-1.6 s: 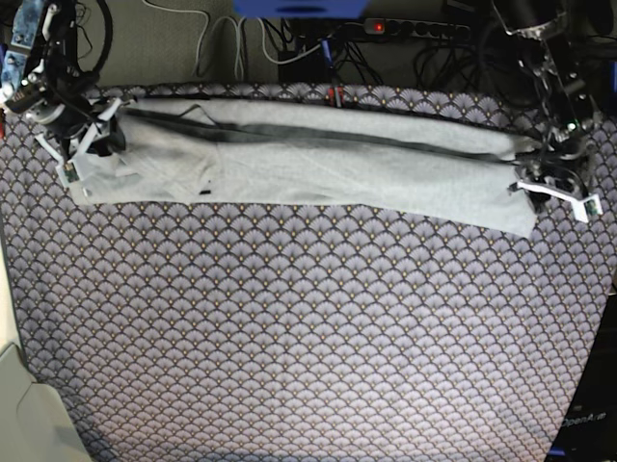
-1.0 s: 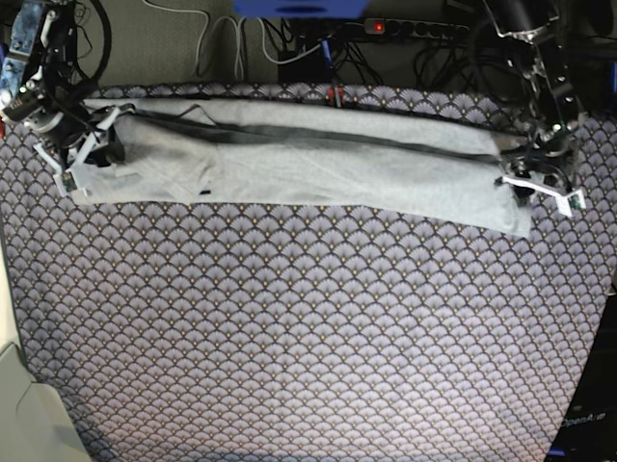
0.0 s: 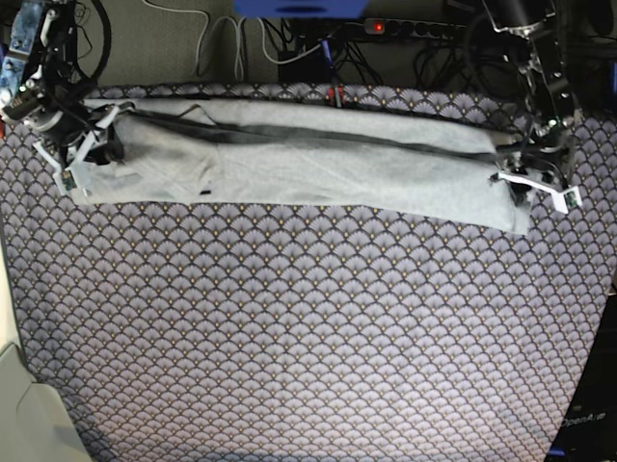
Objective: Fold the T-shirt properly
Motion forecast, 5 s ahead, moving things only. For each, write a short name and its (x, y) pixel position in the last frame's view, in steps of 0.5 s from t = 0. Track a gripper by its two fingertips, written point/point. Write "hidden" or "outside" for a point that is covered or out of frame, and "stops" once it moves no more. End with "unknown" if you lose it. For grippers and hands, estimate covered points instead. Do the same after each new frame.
grey T-shirt: (299, 160) (289, 159) (279, 158) (268, 158) (255, 157) (247, 157) stops
robot's left gripper: (533, 188)/(511, 197) (523, 192)/(518, 194) (489, 221)/(484, 222) (363, 202)/(357, 202) (298, 200)/(292, 199) (289, 195)/(283, 194) (298, 200)/(257, 191) (382, 192)/(381, 192) (380, 187)/(380, 187) (387, 201)/(386, 201) (437, 205)/(437, 205)
robot's right gripper: (121, 156)/(111, 160) (121, 156)/(110, 160) (121, 156)/(111, 160) (122, 155)/(111, 159) (122, 155)/(111, 159) (122, 155)/(111, 159) (122, 154)/(111, 158) (119, 166)/(108, 171) (87, 183)/(67, 188) (86, 172)/(65, 174) (89, 161)/(69, 162)

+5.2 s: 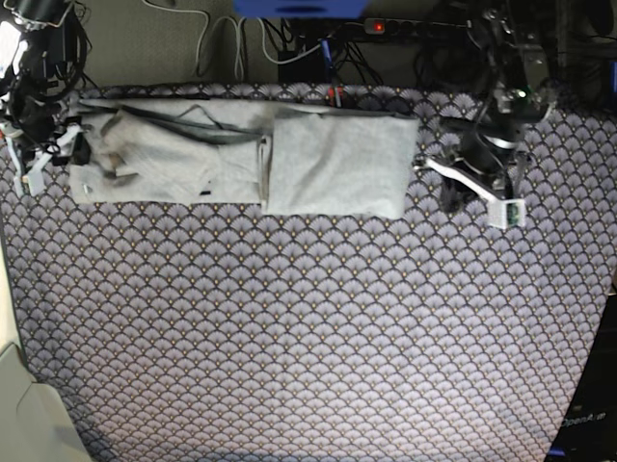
grey T-shirt: (246, 157) (246, 157) (246, 157) (246, 157) (245, 157) (245, 157) (246, 157) (247, 157) (250, 157) (253, 160) (279, 161)
robot's left gripper: (444, 208)/(443, 208) (462, 209)/(461, 209) (462, 206)/(461, 206) (465, 198)/(464, 198) (464, 196)/(464, 196) (464, 196)/(464, 196) (474, 197)/(473, 197) (486, 196)/(485, 197) (489, 196)/(489, 196) (509, 193)/(508, 193) (589, 175)/(588, 175)
robot's right gripper: (89, 156)/(70, 158) (97, 148)/(79, 150) (92, 153)/(89, 153) (86, 170)/(83, 170) (89, 152)/(70, 155) (85, 149)/(65, 150) (92, 151)/(74, 150) (109, 153)/(91, 152) (121, 146)/(113, 147) (116, 166)/(112, 166) (171, 167)/(166, 168)

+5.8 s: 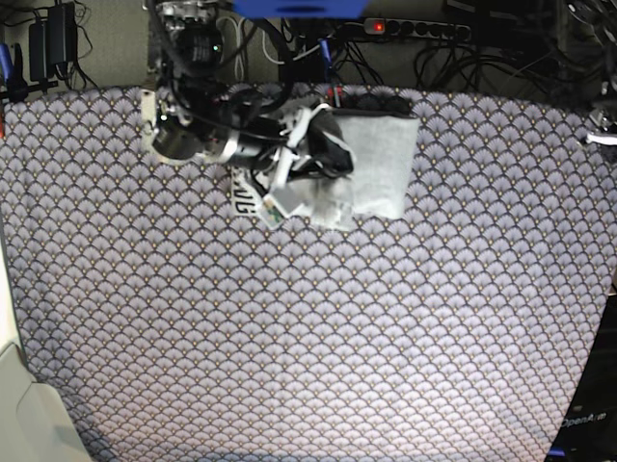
robot's right gripper: (346, 168)/(343, 170) (372, 171)/(370, 173) (387, 182)/(385, 184) (392, 165)/(378, 177) (416, 187)/(402, 207) (344, 156)/(330, 172) (310, 155)/(297, 171) (284, 155)/(271, 168) (247, 171)/(233, 183) (272, 153)/(258, 166) (286, 187)/(279, 195)

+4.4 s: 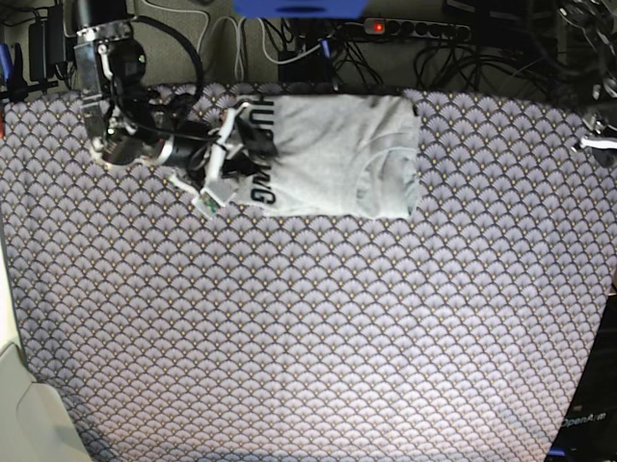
grey T-shirt: (327, 156) (327, 156) (327, 156) (326, 157) (325, 159) (314, 178) (299, 201) (287, 214) (289, 213) (295, 210) (301, 208)
robot's left gripper: (601, 165)/(600, 165) (601, 165)/(600, 165) (504, 133)/(504, 133) (423, 100)/(423, 100) (393, 109)/(393, 109) (395, 157)/(394, 157) (367, 223)/(367, 223) (344, 252)/(344, 252) (352, 257)/(351, 257) (352, 266)/(351, 266) (370, 316)/(370, 316)
robot's right gripper: (271, 153)/(257, 166) (277, 185)/(267, 196) (217, 199)/(216, 201) (163, 220)/(161, 221) (159, 213)/(158, 214) (154, 213)/(153, 214) (152, 212)/(150, 213) (151, 194)/(149, 195) (224, 172)/(223, 173) (259, 132)/(258, 133) (213, 167)/(211, 168)

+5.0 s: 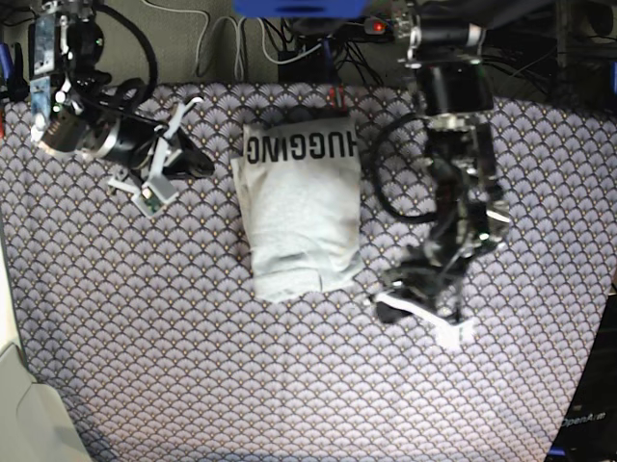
robot's left gripper: (370, 316)/(370, 316) (525, 217)/(524, 217) (572, 182)/(572, 183) (572, 183)/(572, 183) (583, 181)/(583, 181) (611, 152)/(611, 152) (610, 151)/(610, 151) (542, 140)/(542, 140) (495, 34)/(495, 34) outside (417, 3)/(417, 3)
robot's right gripper: (213, 167)/(211, 168) (323, 169)/(322, 171) (313, 174)/(312, 176) (297, 171)/(296, 172) (313, 219)/(312, 221) (284, 266)/(283, 267) (270, 272)/(268, 273) (185, 175)/(183, 176) (162, 47)/(161, 48) outside (178, 2)/(176, 2)

